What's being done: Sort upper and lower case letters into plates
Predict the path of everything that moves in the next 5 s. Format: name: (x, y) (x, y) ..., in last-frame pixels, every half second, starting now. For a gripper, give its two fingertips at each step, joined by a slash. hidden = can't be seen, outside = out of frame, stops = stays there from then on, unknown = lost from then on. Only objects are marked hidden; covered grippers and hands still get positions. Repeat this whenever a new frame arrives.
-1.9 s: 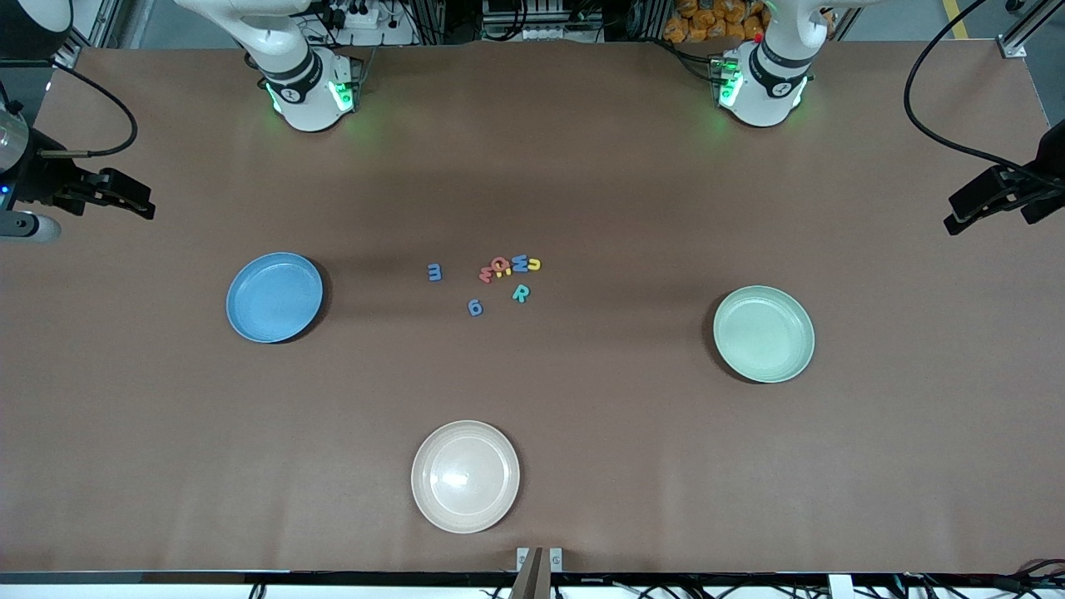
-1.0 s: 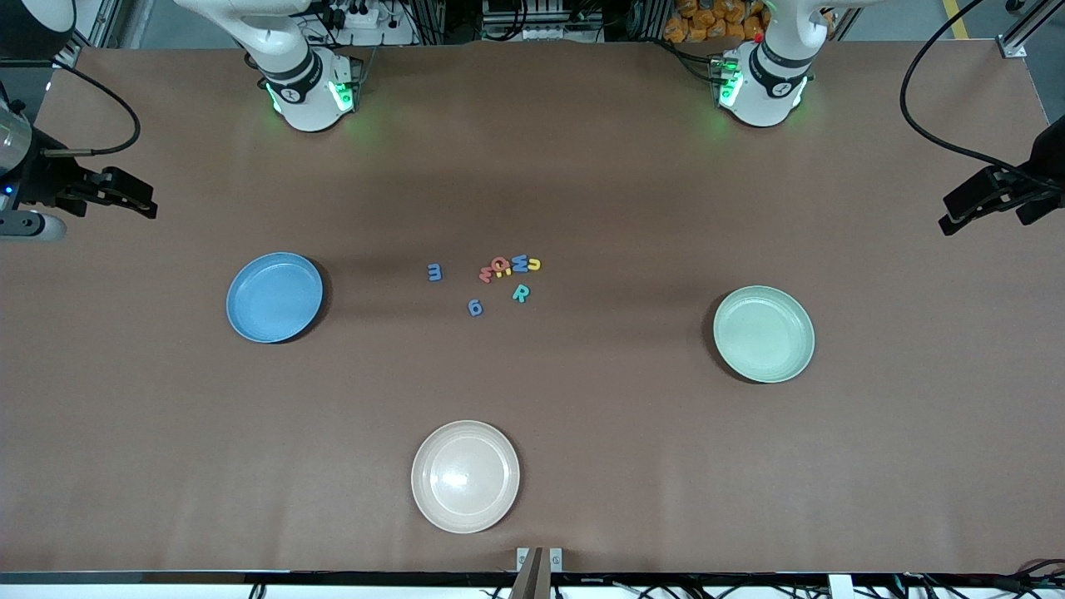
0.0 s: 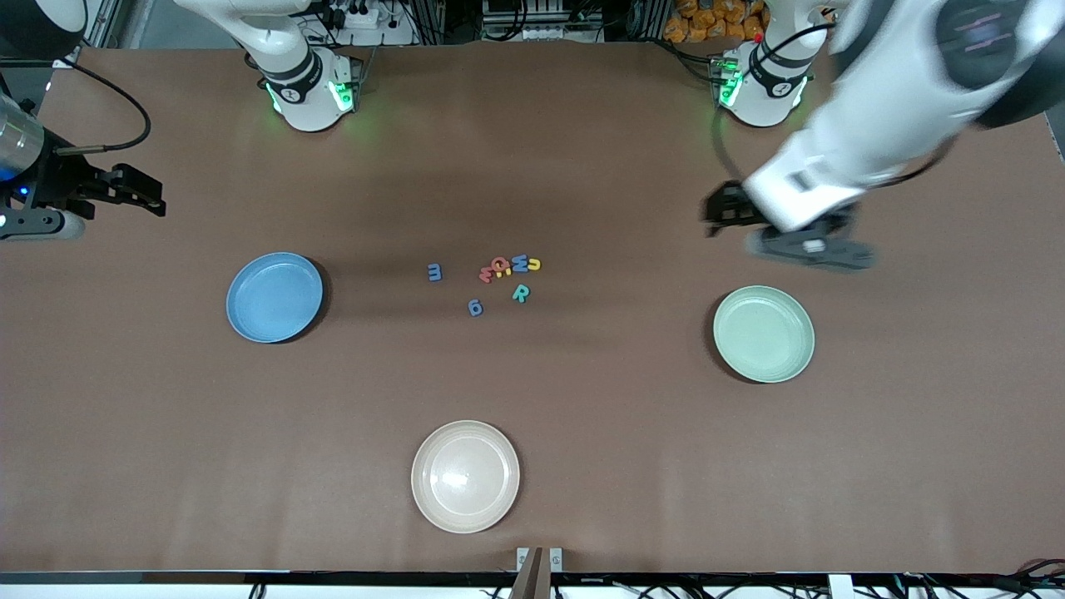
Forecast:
robot's left gripper: (714, 233)/(777, 244) (581, 247)/(633, 263) (549, 274)/(596, 288) (518, 291)/(563, 302) (503, 283)/(545, 294) (502, 290)/(543, 302) (500, 290)/(540, 300) (500, 291)/(540, 302) (500, 291)/(540, 301) (500, 291)/(539, 300) (506, 295)/(527, 299)
robot's right gripper: (99, 214)/(163, 211) (101, 214)/(165, 210) (103, 213)/(167, 208) (104, 213)/(167, 208) (105, 210)/(168, 205) (106, 210)/(169, 205) (107, 210)/(170, 204) (113, 211)/(176, 204) (111, 211)/(174, 204) (114, 212)/(177, 204) (137, 225)/(198, 215)

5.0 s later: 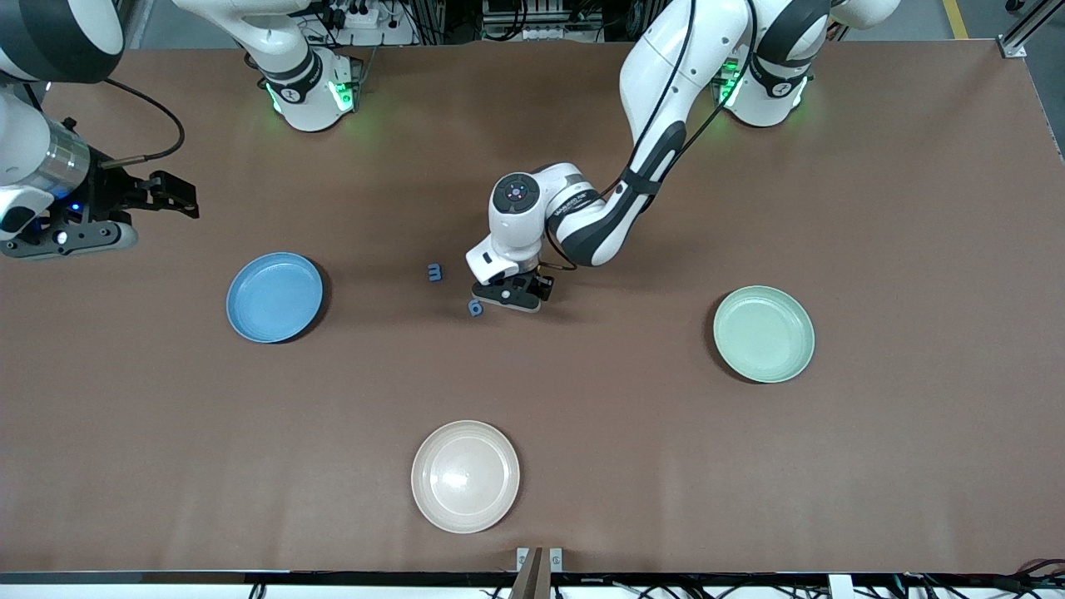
robot's left gripper: (505, 294)/(527, 300) (509, 297)/(523, 300) (516, 308)/(528, 311) (547, 319)/(561, 321) (666, 320)/(681, 323) (774, 325)/(789, 326) (776, 327)/(790, 329) (767, 326)/(799, 329) (762, 326)/(809, 331) stops
robot's right gripper: (135, 223)/(197, 213) (160, 242)/(219, 230) (178, 258)/(235, 247) (232, 266)/(288, 262) (298, 276)/(350, 278) (358, 282)/(406, 284) (402, 290)/(447, 289) (412, 287)/(453, 283) (410, 279)/(450, 275) (414, 278)/(446, 275) (424, 277)/(439, 276)

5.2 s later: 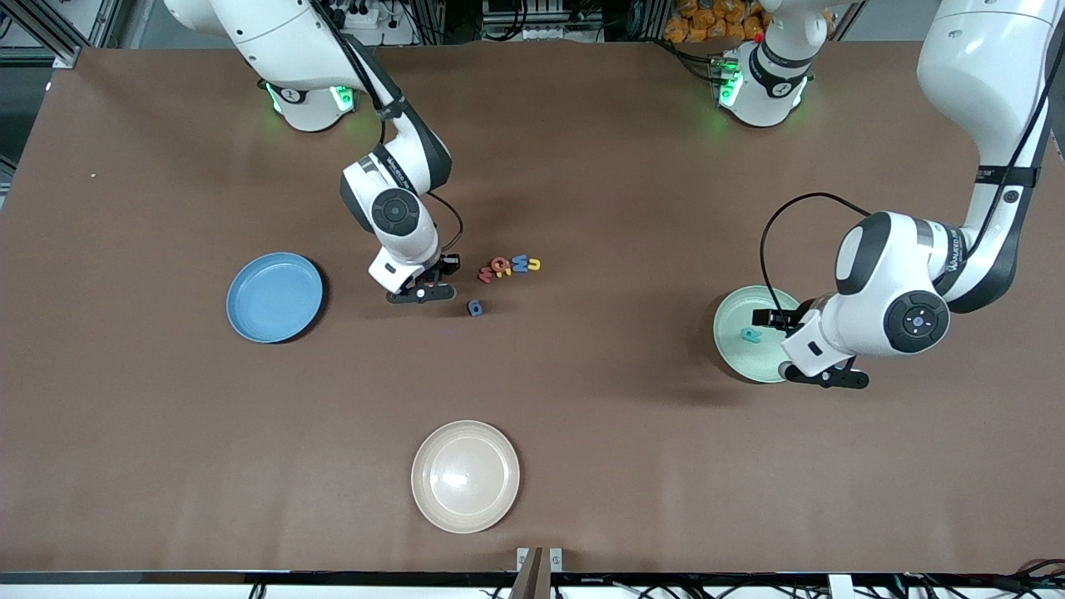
robot's left gripper: (761, 321)/(810, 326) (753, 319)/(801, 324) (690, 304)/(739, 299) (593, 289)/(636, 275) (529, 279)/(568, 262) (509, 276)/(545, 258) (495, 275)/(530, 257) (489, 279)/(524, 261) stops
robot's right gripper: (426, 277)/(438, 276) (413, 276)/(426, 275) (321, 291)/(334, 289) (254, 302)/(267, 300) (244, 305)/(283, 300) (259, 302)/(302, 297) (283, 296)/(326, 295) stops

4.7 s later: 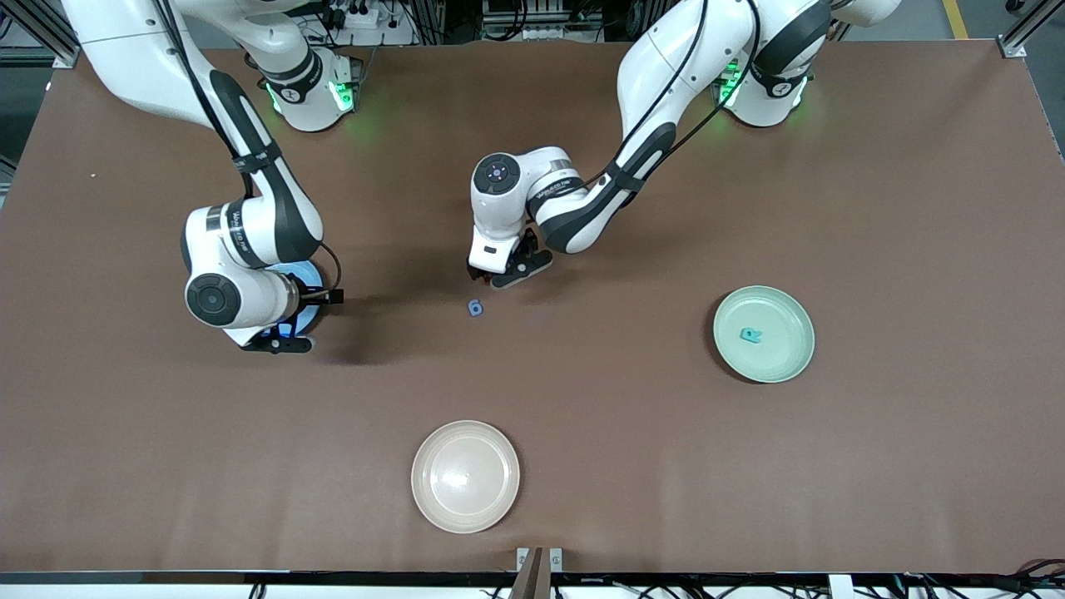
robot's left gripper: (484, 277)/(518, 260) (483, 275)/(516, 259) (486, 274)/(510, 263) (487, 274)/(508, 264) (489, 273)/(503, 266) (492, 274)/(507, 268) (522, 287)/(538, 280) (611, 320)/(629, 315) (722, 327)/(740, 324) (761, 326)/(779, 324) (754, 325)/(771, 324)
robot's right gripper: (290, 293)/(334, 295) (290, 293)/(334, 295) (290, 293)/(334, 295) (291, 293)/(335, 295) (301, 289)/(344, 295) (324, 284)/(366, 293) (338, 281)/(380, 293) (397, 276)/(437, 294) (447, 285)/(486, 299) (461, 294)/(500, 302) (462, 303)/(501, 308)

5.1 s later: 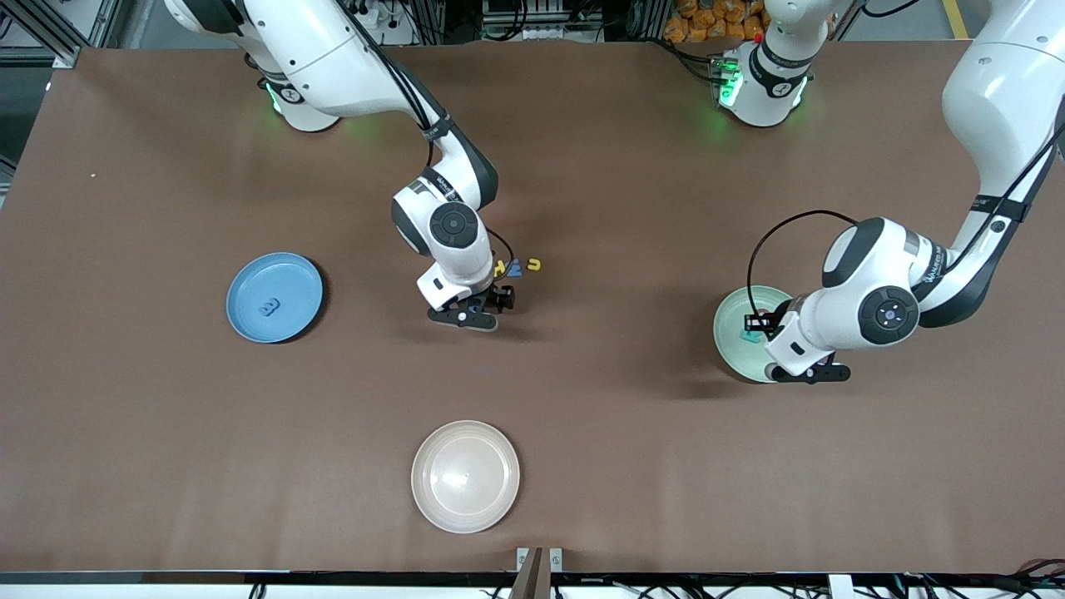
robot's left gripper: (753, 325)/(771, 325) (742, 326)/(784, 325) (735, 327)/(782, 325) (719, 324)/(766, 321) (665, 306)/(714, 299) (603, 294)/(651, 284) (559, 289)/(604, 275) (538, 286)/(581, 271) (515, 264)/(559, 253) (516, 270)/(559, 262) (514, 277)/(558, 277)
robot's right gripper: (463, 303)/(500, 308) (468, 305)/(494, 309) (474, 307)/(486, 309) (450, 306)/(463, 310) (357, 302)/(370, 307) (280, 299)/(294, 302) (269, 296)/(299, 302) (264, 297)/(309, 305) stops

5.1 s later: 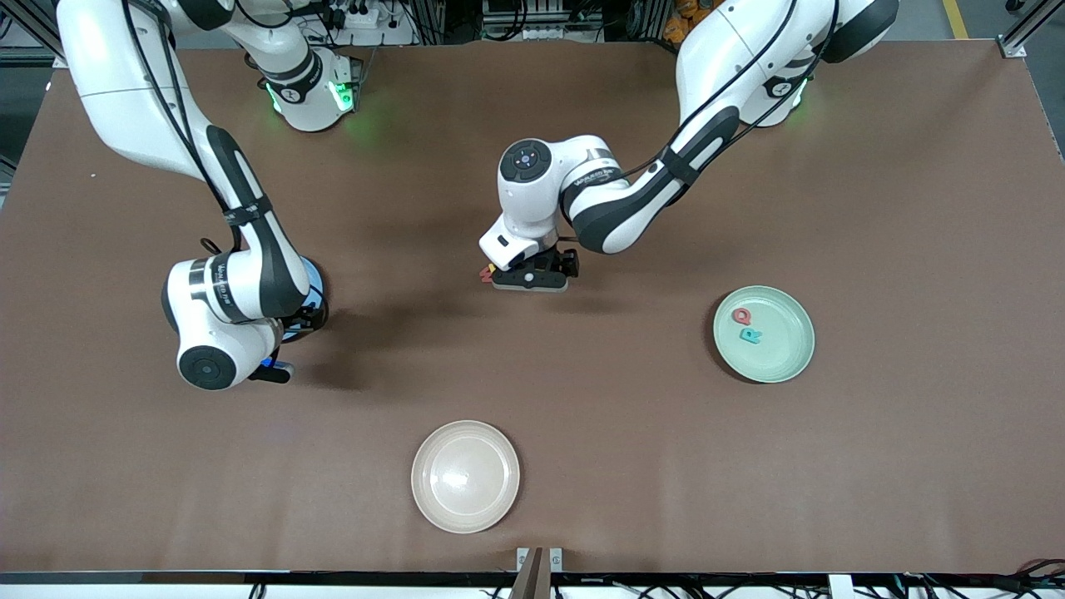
robot's left gripper: (515, 278)/(559, 281) (518, 282)/(559, 294) (515, 275)/(548, 300) (505, 271)/(532, 299) (503, 277)/(532, 306) (503, 276)/(531, 305) (497, 268)/(524, 298) (490, 252)/(512, 284) stops

